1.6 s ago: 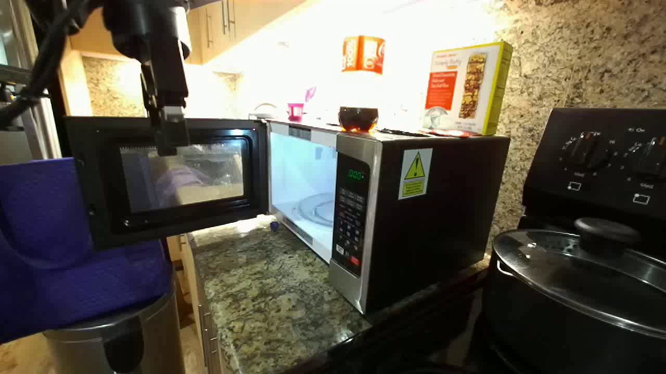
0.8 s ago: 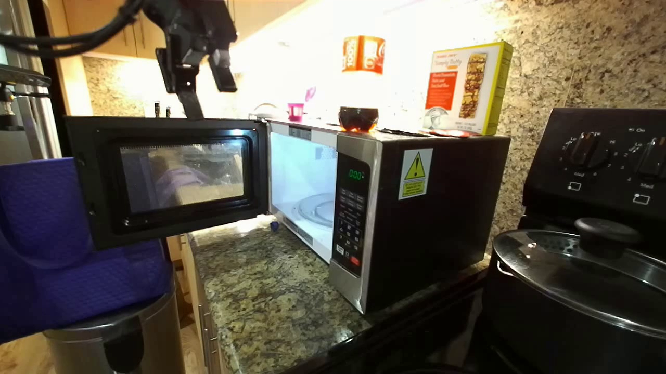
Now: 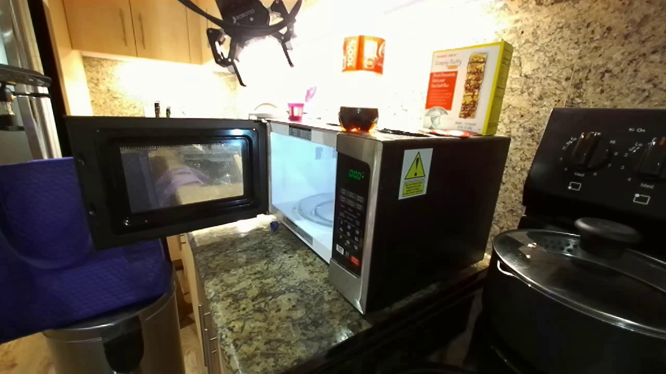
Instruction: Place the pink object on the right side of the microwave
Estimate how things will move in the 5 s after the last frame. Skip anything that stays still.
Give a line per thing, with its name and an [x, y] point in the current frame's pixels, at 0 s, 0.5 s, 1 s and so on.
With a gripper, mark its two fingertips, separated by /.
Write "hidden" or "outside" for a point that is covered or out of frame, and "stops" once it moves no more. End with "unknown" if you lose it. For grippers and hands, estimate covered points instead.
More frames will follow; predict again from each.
gripper: [290, 66]/[247, 85] [285, 62]/[244, 78] [290, 68]/[253, 83] [285, 85]/[252, 97] [284, 91]/[256, 103] [285, 101]/[258, 112] [291, 102]/[263, 112] [294, 105]/[267, 114] [297, 115]/[283, 120] [294, 116]/[291, 117] [288, 112]/[286, 113]

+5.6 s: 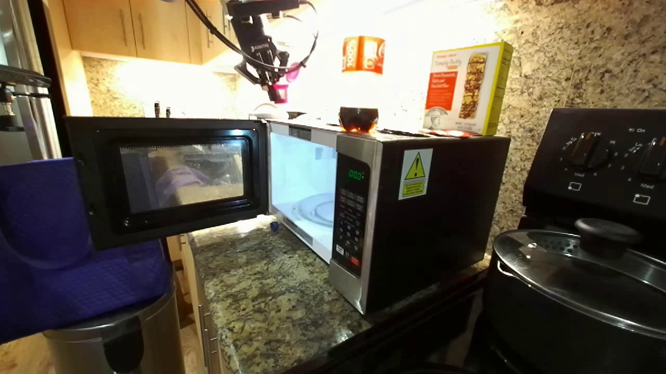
pink reusable coffee pod with lid: [284, 84] [276, 85] [284, 73] [298, 55] [313, 37] [353, 23] [379, 48] [399, 83] [396, 104] stops
gripper: [278, 100]/[274, 101] [267, 102]/[263, 103] [263, 107]/[258, 108] [271, 111]/[267, 112] [311, 72]/[306, 73] [349, 47]/[343, 49] [382, 73]/[377, 75] [386, 110]/[381, 110] [384, 125]/[379, 125] [391, 125]/[377, 125] [404, 107]/[364, 110]

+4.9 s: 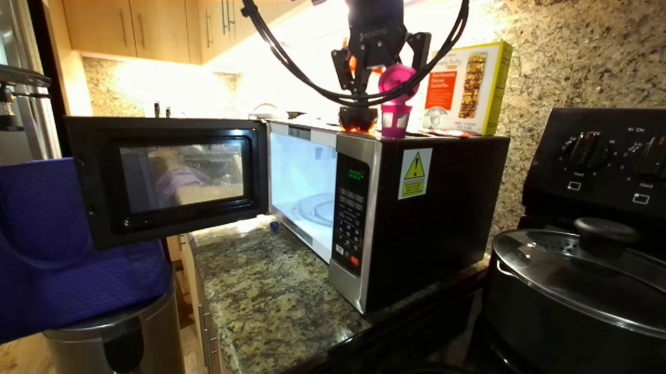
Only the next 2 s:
gripper: [400, 117]/[367, 118] [414, 64]/[359, 75] [361, 18]/[309, 40] [240, 39]/[206, 58] [161, 98]/[143, 101]

